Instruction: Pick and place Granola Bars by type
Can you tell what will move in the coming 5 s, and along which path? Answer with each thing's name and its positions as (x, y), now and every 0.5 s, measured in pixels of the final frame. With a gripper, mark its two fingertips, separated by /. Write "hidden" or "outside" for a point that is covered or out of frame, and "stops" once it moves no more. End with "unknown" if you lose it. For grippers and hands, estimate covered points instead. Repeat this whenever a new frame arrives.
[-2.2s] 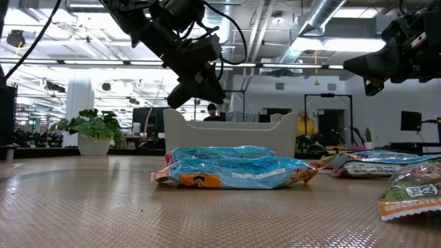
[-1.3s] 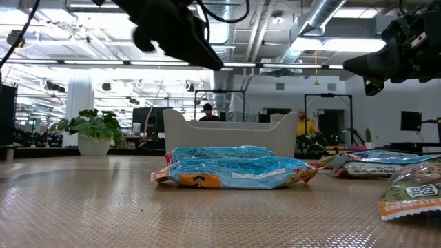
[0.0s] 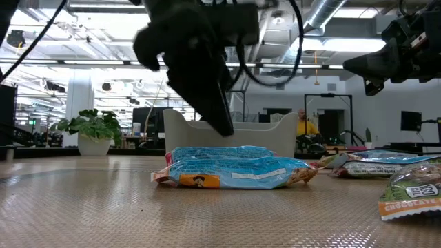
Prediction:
robot's left gripper: (230, 134)/(227, 135) (217, 162)/(215, 164) (213, 164)/(209, 164) (209, 164)/(204, 162) (208, 163)/(208, 163) (215, 162)/(212, 162) (212, 139)/(206, 136) (217, 155)/(212, 156) (216, 159)/(211, 161) (215, 160)/(209, 161) (219, 168)/(214, 170)

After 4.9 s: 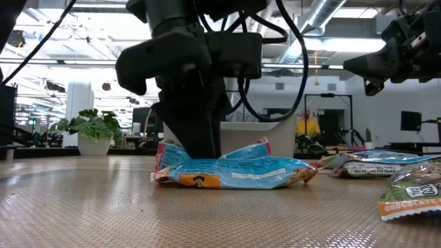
blue and pink granola bar: (213, 161) (213, 161) (213, 161) (213, 161) (213, 161) (213, 161) (213, 161) (213, 160) (218, 148) (235, 89) (228, 35)
robot's left gripper: (216, 171)/(210, 173) (220, 163)/(216, 164) (216, 164)/(216, 164) (213, 160)/(213, 160) (214, 150)/(214, 150) (237, 138)/(233, 137) (241, 164)/(239, 168) (234, 174)/(231, 179) (235, 175)/(234, 176) (259, 85)/(259, 84) (239, 31)/(240, 32)

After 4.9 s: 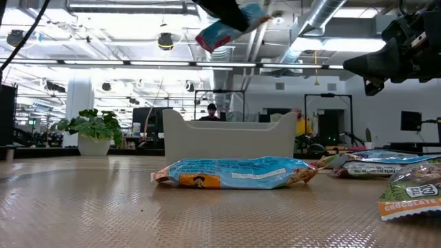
blue and pink granola bar: (232, 28) (212, 63) (218, 93) (222, 110) hidden hidden hidden hidden hidden hidden hidden
robot's left gripper: (244, 30)/(245, 30) (220, 63)/(221, 64) (226, 102)/(225, 104) (227, 110)/(226, 112) (224, 109)/(222, 113) (229, 93)/(228, 97) (227, 68)/(221, 64) (197, 23)/(180, 7) (207, 58)/(195, 45) (224, 140)/(218, 138) (227, 146)/(219, 143)

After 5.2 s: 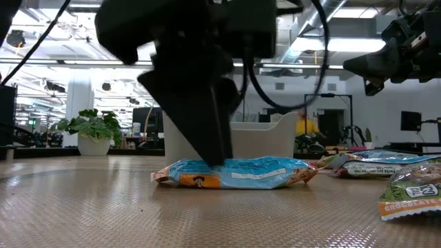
blue and orange granola bar: (234, 173) (234, 173) (236, 172) (243, 147) (245, 77) (237, 89) (225, 121) hidden hidden hidden hidden
robot's left gripper: (228, 164)/(217, 165) (227, 181)/(215, 189) (227, 181)/(221, 187) (233, 160)/(229, 162) (245, 76)/(244, 75) (225, 93)/(225, 94) (216, 125)/(214, 126) (219, 125)/(216, 127) (200, 101)/(194, 101) (138, 79)/(130, 73) (126, 61)/(114, 54)

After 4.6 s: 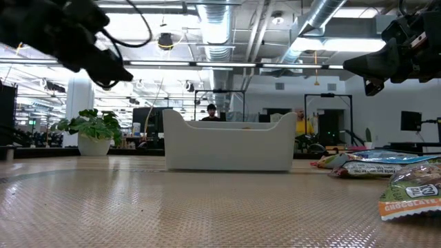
robot's left gripper: (133, 77)/(124, 70) (124, 59)/(113, 52) (111, 52)/(98, 45) (105, 51)/(89, 41) stops
robot's right gripper: (344, 68)/(344, 68) (344, 68)/(344, 68) (344, 68)/(344, 68) (344, 68)/(344, 68) (344, 68)/(344, 68) (343, 58)/(343, 58) (341, 71)/(341, 71) (315, 87)/(315, 87) (339, 112)/(339, 112) (361, 126)/(364, 119) (373, 142)/(375, 133)

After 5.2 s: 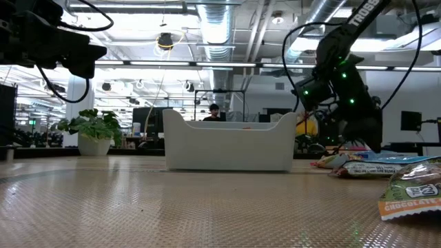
blue and yellow granola bar: (375, 156) (375, 156) (364, 153) (325, 139) (285, 119) (244, 100) hidden hidden hidden hidden hidden
robot's right gripper: (377, 150)/(379, 140) (375, 162)/(378, 154) (371, 160)/(372, 158) (317, 132)/(318, 132) (262, 81)/(264, 82) (235, 93)/(236, 93) (234, 107)/(236, 106) (234, 79)/(238, 82) (307, 75)/(309, 84) (340, 128)/(349, 128) (340, 146)/(353, 146)

